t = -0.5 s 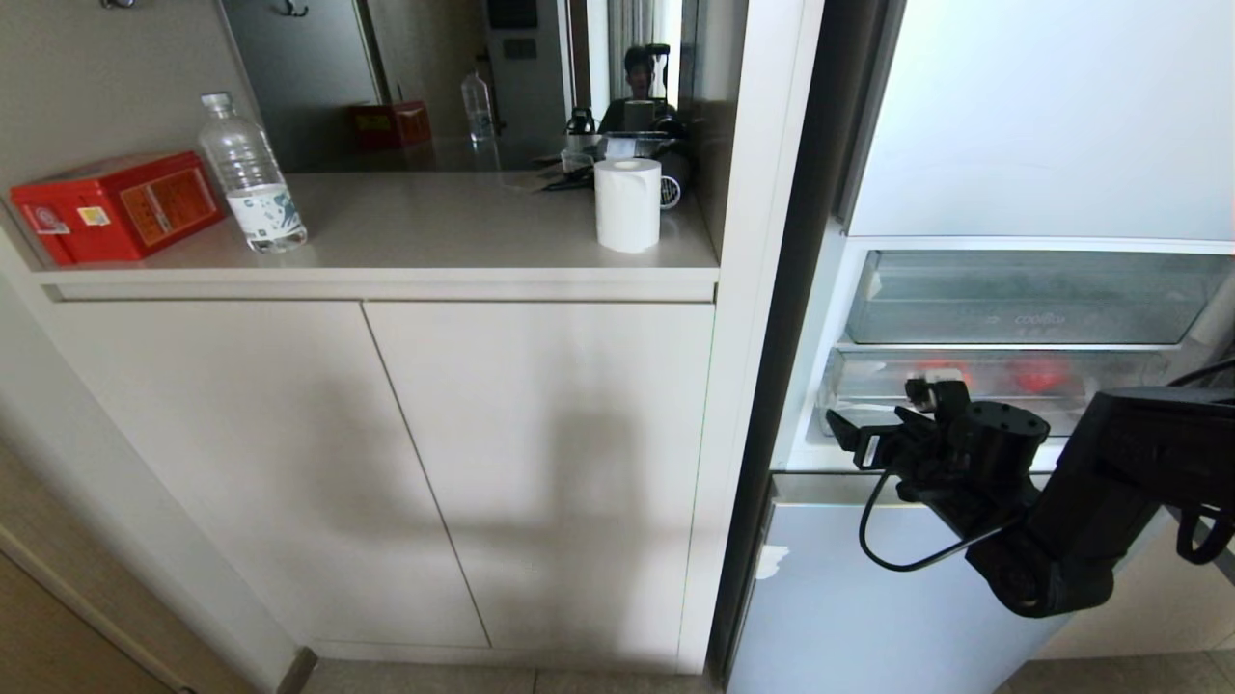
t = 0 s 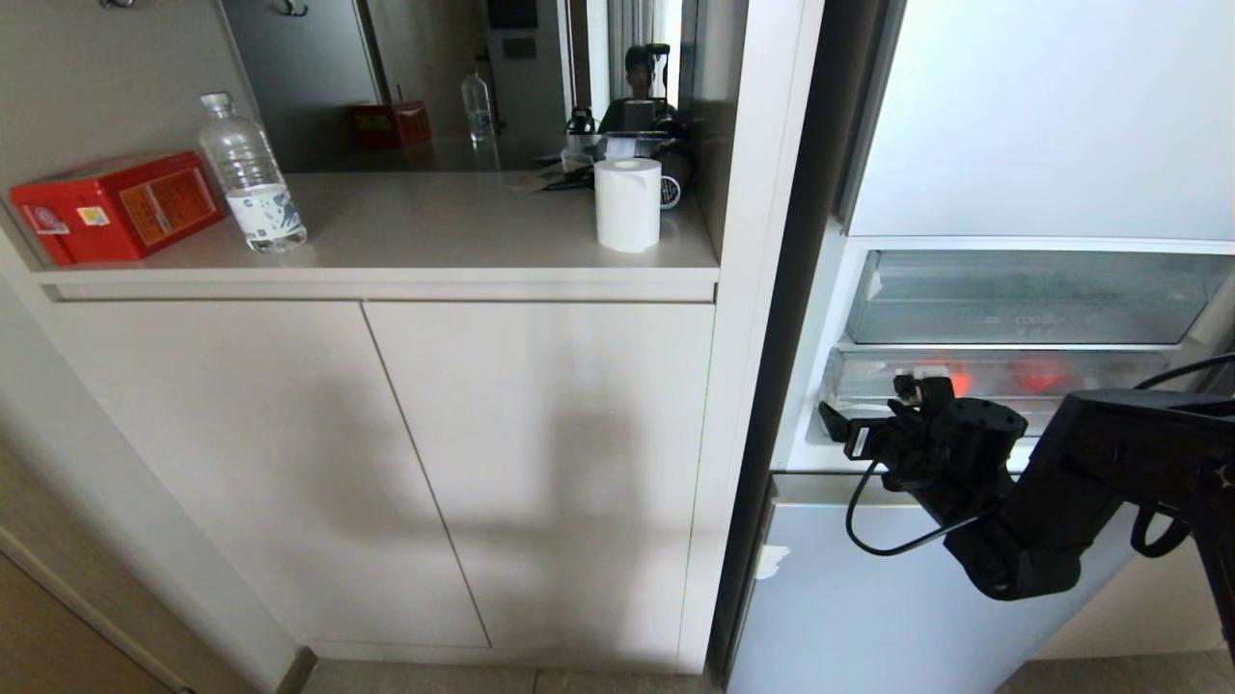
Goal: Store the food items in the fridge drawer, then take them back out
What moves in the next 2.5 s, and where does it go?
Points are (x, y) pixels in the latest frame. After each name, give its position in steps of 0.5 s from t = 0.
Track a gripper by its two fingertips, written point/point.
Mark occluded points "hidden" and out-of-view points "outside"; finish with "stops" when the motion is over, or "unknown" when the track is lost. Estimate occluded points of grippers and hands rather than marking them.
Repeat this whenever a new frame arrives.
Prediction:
robot's right gripper: (821, 401)/(889, 398) (820, 391)/(887, 389) (825, 381)/(894, 379) (829, 372)/(899, 371) (825, 387)/(895, 386) (820, 387)/(888, 386)

